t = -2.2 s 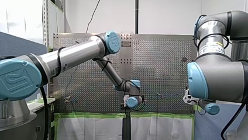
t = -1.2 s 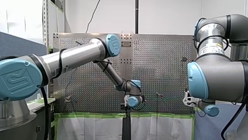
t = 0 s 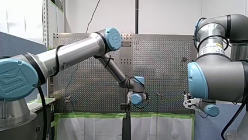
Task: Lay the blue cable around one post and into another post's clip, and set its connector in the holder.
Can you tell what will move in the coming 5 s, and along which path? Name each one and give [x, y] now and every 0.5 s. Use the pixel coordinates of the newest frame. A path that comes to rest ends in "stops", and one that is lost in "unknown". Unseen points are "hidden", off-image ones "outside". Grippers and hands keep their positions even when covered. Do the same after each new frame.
robot's left gripper: [146, 96] [146, 95] [145, 97] [144, 96] [143, 98] [142, 97] [141, 97] [140, 98] [140, 100] [139, 99] [139, 98]
robot's right gripper: [191, 98] [192, 94] [193, 93] [193, 92] [192, 91] [192, 90] [192, 89] [192, 89] stops

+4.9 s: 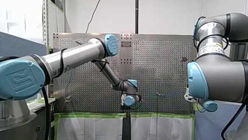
blue cable: [116, 84] [116, 84] [116, 84] [116, 84] [116, 84] [116, 84] [117, 84] [117, 83] [117, 81] [118, 80] [119, 79]
robot's left gripper: [139, 98] [139, 97] [138, 97] [138, 97] [138, 97] [138, 99] [142, 100] [146, 99] [146, 96] [152, 94] [160, 94]

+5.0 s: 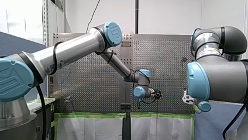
robot's left gripper: [160, 94] [158, 96] [154, 97] [150, 99] [144, 99] [144, 97] [155, 97] [160, 97] [160, 97] stops

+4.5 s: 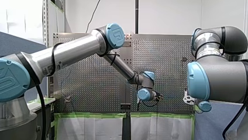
robot's left gripper: [158, 97] [158, 97] [155, 101] [155, 101] [154, 101] [150, 95] [144, 87] [140, 81] [137, 77] [134, 72] [129, 65]

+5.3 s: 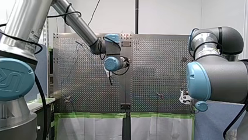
robot's left gripper: [127, 62] [121, 59] [117, 63] [112, 71] [105, 77] [103, 78] [103, 78] [103, 79] [103, 80] stops
robot's right gripper: [188, 95] [188, 95] [188, 95] [188, 95] [187, 95] [187, 95] [184, 85] [176, 76] [169, 68] [173, 65] [175, 57]

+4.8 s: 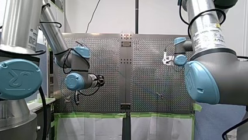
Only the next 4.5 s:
robot's right gripper: [175, 61] [174, 56] [174, 57] [177, 57] [180, 57] [184, 57] [187, 58] [187, 59] [187, 57] [186, 59]

